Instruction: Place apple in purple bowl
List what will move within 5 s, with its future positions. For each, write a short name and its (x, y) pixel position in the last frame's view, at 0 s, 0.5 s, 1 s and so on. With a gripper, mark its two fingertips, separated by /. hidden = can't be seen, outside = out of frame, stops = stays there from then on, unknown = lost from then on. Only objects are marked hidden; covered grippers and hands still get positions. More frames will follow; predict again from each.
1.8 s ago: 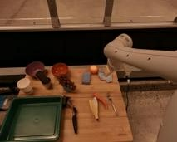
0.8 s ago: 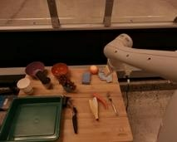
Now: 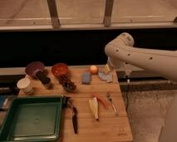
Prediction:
robot's right gripper: (105, 74)/(121, 67) (96, 69)/(109, 62) (96, 64)/(108, 58) (97, 65)/(109, 59) (97, 69)/(109, 63) (95, 68)/(106, 63) (93, 68)/(103, 63) (91, 69)/(101, 63) (89, 69)/(98, 64) (88, 70)/(97, 66) (87, 73)/(94, 69)

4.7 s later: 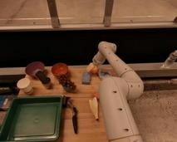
red-yellow apple: (94, 70) (91, 69) (90, 68) (94, 63) (99, 57) (91, 54) (79, 52) (72, 51) (71, 51) (65, 53) (59, 54)
robot's right gripper: (87, 72)/(95, 67) (88, 73)/(93, 70) (90, 69)/(91, 69) (94, 64)/(94, 64) (100, 59)/(101, 58) (96, 55)/(96, 55) (81, 53)/(81, 52) (72, 53)/(72, 52) (72, 53)/(73, 52) (67, 54)/(67, 54) (62, 56)/(62, 55)

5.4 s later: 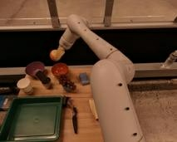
red-yellow apple: (55, 55) (57, 57) (58, 56) (54, 55) (49, 55) (45, 56) (41, 56) (39, 58) (35, 60) (32, 62) (30, 62)
robot's right gripper: (57, 57)/(57, 56) (59, 59)/(59, 58) (60, 57)/(61, 57) (56, 57)/(56, 56) (50, 56)/(51, 55) (47, 57)/(47, 56) (43, 58)/(43, 57) (42, 59)/(43, 58) (37, 61)/(37, 60) (35, 63)/(35, 62) (32, 63)/(33, 62)

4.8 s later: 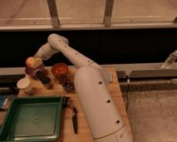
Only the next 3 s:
red-yellow apple: (31, 62) (30, 63) (28, 64) (26, 64) (27, 65) (30, 65) (30, 65)
robot's right gripper: (33, 63)/(33, 62) (31, 64)/(32, 64) (30, 65)/(31, 64) (28, 65)/(28, 64) (30, 65)/(30, 65) (33, 66)/(33, 65) (31, 68)/(33, 64)

